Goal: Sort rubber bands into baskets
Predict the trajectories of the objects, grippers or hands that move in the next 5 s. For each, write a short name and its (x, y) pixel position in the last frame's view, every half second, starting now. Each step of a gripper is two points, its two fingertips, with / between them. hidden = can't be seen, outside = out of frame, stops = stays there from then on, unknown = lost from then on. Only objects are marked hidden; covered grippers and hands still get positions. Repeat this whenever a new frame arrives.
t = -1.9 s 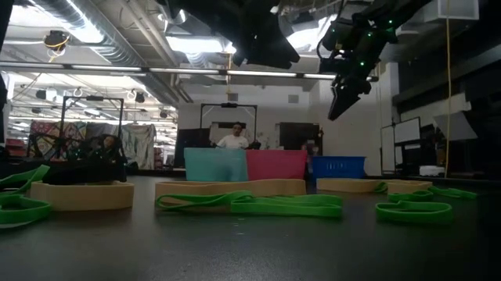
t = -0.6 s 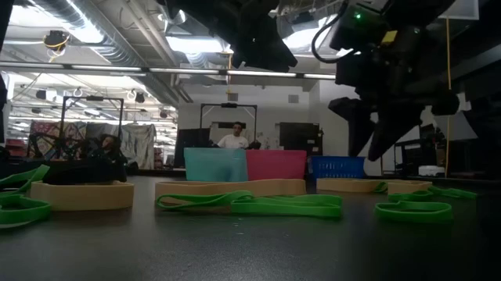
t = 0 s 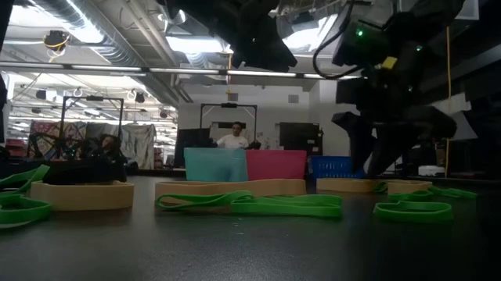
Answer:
wide tan rubber band: (359, 186) (359, 186) (358, 173) (326, 123) (329, 129) (332, 136) hidden hidden hidden hidden hidden
wide tan rubber band: (230, 194) (230, 194) (230, 194) (230, 194) (230, 194) (230, 194) (230, 194) (230, 194) (230, 194) (222, 190) (247, 180)
left gripper: (296, 65)/(287, 71) (294, 68)/(284, 76) (272, 57)/(265, 66) (252, 36)/(247, 48) (249, 55)/(244, 68) (246, 74)/(241, 88) (214, 115)/(203, 118) (190, 170)/(174, 172) (182, 190)/(174, 200) (177, 195)/(169, 200) (238, 169)/(233, 171)
right gripper: (354, 173)/(369, 179) (360, 186)/(374, 195) (359, 165)/(362, 166) (328, 92)/(332, 94) (327, 103)/(331, 105) (327, 115)/(331, 116) (326, 125)/(331, 128) (326, 129)/(333, 132) (333, 127)/(341, 130) (338, 99)/(345, 101) (340, 60)/(344, 62)

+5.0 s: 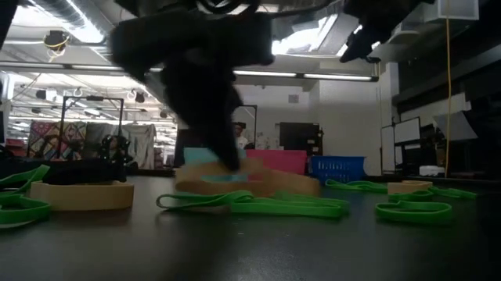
wide tan rubber band: (247, 180) (291, 146) (325, 100) (319, 99) (320, 117) (324, 144) (325, 161) stops
left gripper: (238, 169)/(233, 171) (326, 104)/(323, 108) (334, 69)/(331, 73) (330, 67)/(327, 70) (332, 88)/(329, 92) (333, 109)/(328, 113) (334, 107)/(325, 113) (342, 101)/(335, 107) (337, 97)/(330, 104) (334, 101)/(327, 109) (334, 101)/(327, 110)
right gripper: (340, 60)/(344, 62) (359, 91)/(362, 93) (348, 100)/(352, 103) (346, 100)/(350, 103) (346, 100)/(350, 103) (346, 100)/(350, 103) (348, 102)/(352, 105) (353, 108)/(358, 111) (354, 129)/(359, 132) (372, 162)/(377, 165) (375, 172)/(380, 174)

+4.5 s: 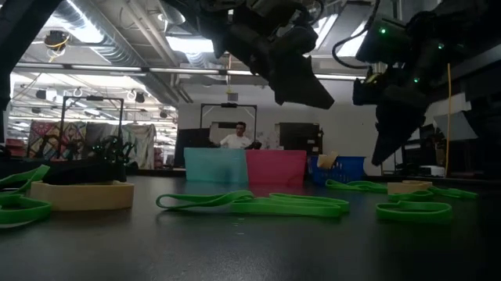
green rubber band: (368, 187) (368, 187) (368, 187) (350, 167) (304, 117) (281, 110) (276, 132) hidden hidden hidden hidden
left gripper: (334, 101)/(327, 109) (334, 101)/(327, 110) (334, 101)/(327, 110) (324, 91)/(317, 100) (297, 66)/(292, 75) (284, 47)/(280, 57) (282, 37)/(278, 46) (272, 36)/(267, 44) (255, 39)/(247, 46) (238, 42)/(228, 48) (229, 86)/(220, 91)
right gripper: (372, 162)/(377, 165) (375, 172)/(380, 174) (377, 181)/(383, 183) (359, 167)/(364, 169) (310, 118)/(313, 120) (285, 110)/(288, 113) (279, 131)/(282, 133) (280, 146)/(285, 148) (281, 149)/(287, 152) (282, 153)/(290, 155) (283, 154)/(290, 156)

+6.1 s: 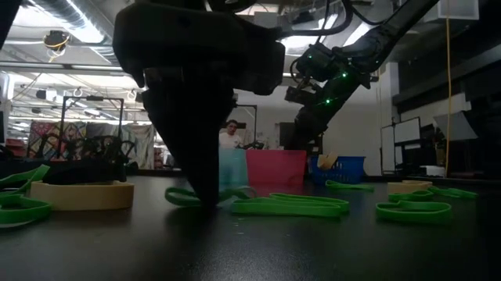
green rubber band: (209, 197) (215, 195) (266, 146) (293, 116) (291, 120) (284, 130) hidden hidden hidden hidden hidden
left gripper: (214, 205)/(208, 208) (220, 201)/(214, 204) (271, 141)/(266, 143) (297, 112)/(293, 114) (292, 116)/(289, 119) (285, 124)/(280, 126) stops
right gripper: (283, 154)/(290, 156) (282, 150)/(289, 153) (305, 106)/(308, 109) (331, 97)/(335, 100) (343, 104)/(347, 107) (351, 121)/(356, 123) (359, 153)/(365, 155) (360, 171)/(366, 174) (360, 187)/(366, 189) (357, 190)/(362, 192) (353, 186)/(357, 188)

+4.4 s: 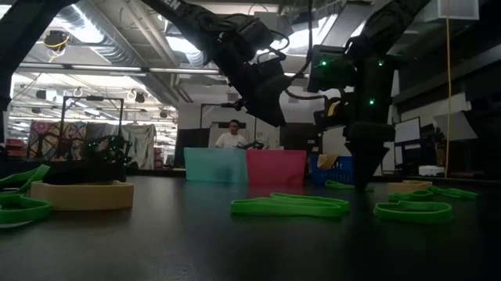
green rubber band: (349, 185) (348, 185) (330, 167) (312, 149) (300, 136) (292, 126) (284, 117) hidden hidden hidden hidden
green rubber band: (287, 208) (287, 208) (287, 208) (287, 208) (287, 208) (287, 208) (287, 208) (287, 208) (287, 208) (283, 202) (276, 194)
left gripper: (286, 124)/(277, 127) (286, 124)/(277, 127) (287, 104)/(279, 108) (289, 84)/(280, 90) (286, 67)/(277, 73) (279, 52)/(269, 57) (272, 37)/(262, 42) (271, 79)/(261, 84) (274, 159)/(263, 164) (272, 189)/(263, 194) (268, 186)/(260, 190)
right gripper: (357, 190)/(362, 192) (356, 190)/(361, 192) (338, 171)/(342, 173) (320, 151)/(324, 153) (307, 137)/(311, 139) (298, 127)/(301, 130) (289, 118)/(292, 120) (284, 114)/(288, 116) (283, 113)/(287, 116) (283, 109)/(287, 112) (284, 103)/(288, 106)

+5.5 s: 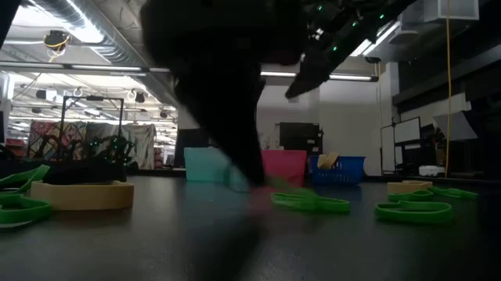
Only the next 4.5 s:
green rubber band: (270, 185) (272, 150) (274, 115) (269, 111) hidden hidden hidden hidden hidden hidden
green rubber band: (452, 193) (452, 193) (452, 193) (452, 193) (452, 193) (452, 193) (452, 193) (452, 193) (450, 192) (435, 176)
left gripper: (264, 183)/(257, 186) (270, 146)/(265, 148) (277, 108)/(273, 110) (275, 105)/(272, 107) (282, 124)/(278, 126) (283, 130)/(274, 130) (283, 130)/(274, 130) (287, 128)/(279, 129) (294, 125)/(287, 127) (302, 119)/(294, 121)
right gripper: (285, 96)/(289, 99) (319, 81)/(325, 84) (353, 65)/(361, 69) (437, 134)/(478, 140) (449, 170)/(479, 173) (449, 178)/(474, 181) (445, 187)/(465, 192) (445, 191)/(460, 198) (448, 194)/(458, 198) (437, 174)/(444, 176)

